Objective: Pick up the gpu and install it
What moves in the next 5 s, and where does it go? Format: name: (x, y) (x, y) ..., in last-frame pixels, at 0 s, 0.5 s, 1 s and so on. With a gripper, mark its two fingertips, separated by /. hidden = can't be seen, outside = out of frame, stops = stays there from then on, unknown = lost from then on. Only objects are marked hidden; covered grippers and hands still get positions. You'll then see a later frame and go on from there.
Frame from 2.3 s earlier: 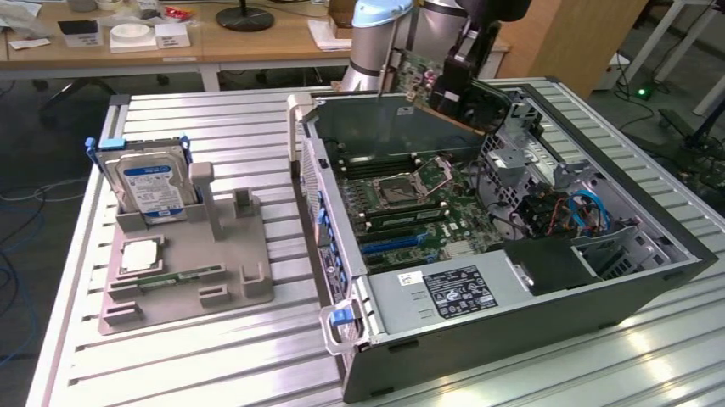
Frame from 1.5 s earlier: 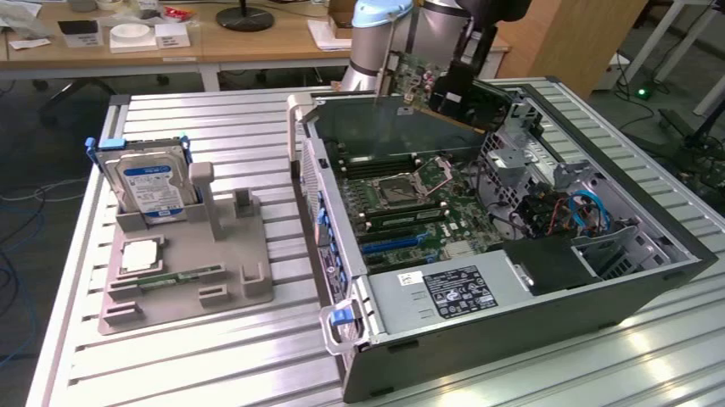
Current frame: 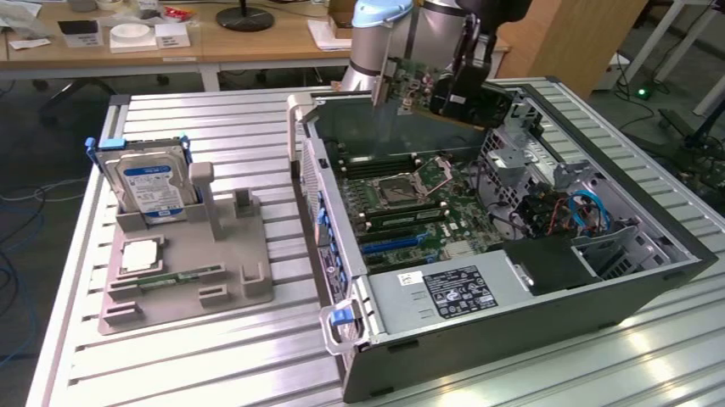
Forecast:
gripper: (450, 107)/(449, 115) (453, 108)/(453, 116) (452, 110)/(453, 118) (451, 111)/(453, 120) (452, 112)/(455, 121) (451, 114)/(456, 122) (450, 115)/(456, 123) (450, 116)/(456, 125) stops

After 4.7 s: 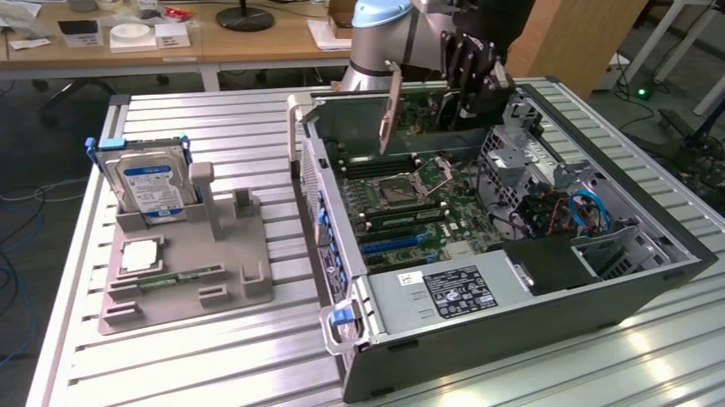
graphics card: (445, 109) (444, 111) (443, 113) (443, 114) (441, 117) (438, 121) (436, 127) (431, 133) (428, 140) (427, 147) (423, 154)
gripper: (450, 119)/(456, 128) (449, 121)/(455, 130) (447, 123)/(453, 132) (447, 123)/(453, 132) (446, 125)/(452, 133) (442, 129)/(448, 138) (440, 134)/(445, 143) (436, 140)/(441, 148) (434, 146)/(439, 156) (434, 153)/(439, 162) (427, 161)/(431, 171)

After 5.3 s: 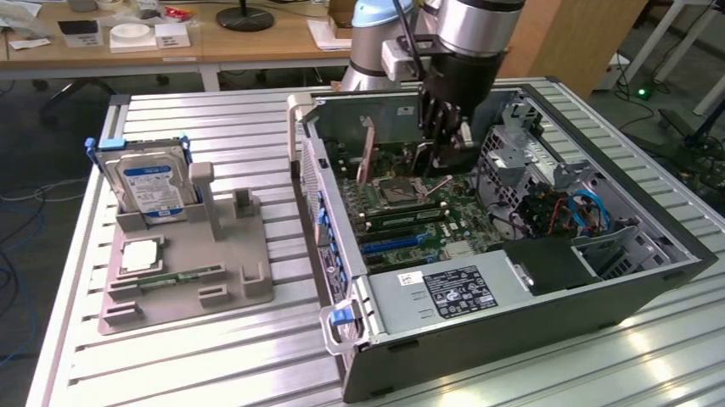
graphics card: (420, 158) (419, 167) (418, 173) (415, 179) (413, 183) (413, 185) (411, 188) (408, 193) (405, 198) (402, 203) (399, 208)
gripper: (427, 165)/(431, 175) (430, 173)/(434, 183) (426, 179)/(431, 188) (424, 183)/(428, 193) (422, 188)/(427, 198) (422, 189)/(426, 198) (419, 192)/(424, 202) (415, 197)/(419, 207) (412, 203)/(417, 212) (411, 207)/(416, 217) (409, 210)/(413, 220)

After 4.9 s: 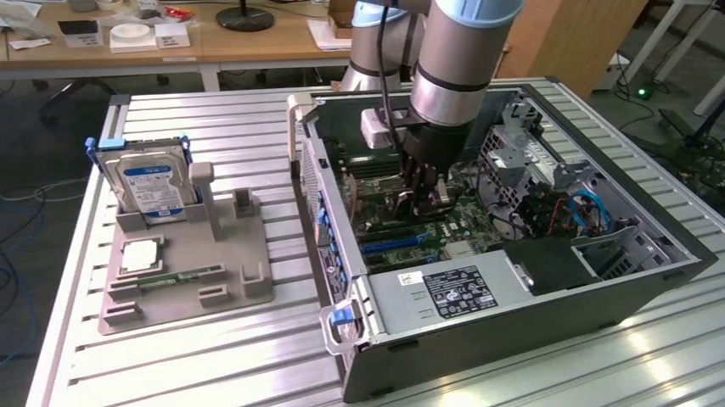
graphics card: (400, 207) (397, 210) (395, 214) (392, 217) (390, 220) (387, 222) stops
gripper: (409, 210)/(413, 219) (409, 215)/(414, 225) (406, 219)/(410, 229) (404, 222)/(409, 232) (402, 225)/(406, 235) (399, 227)/(403, 237) stops

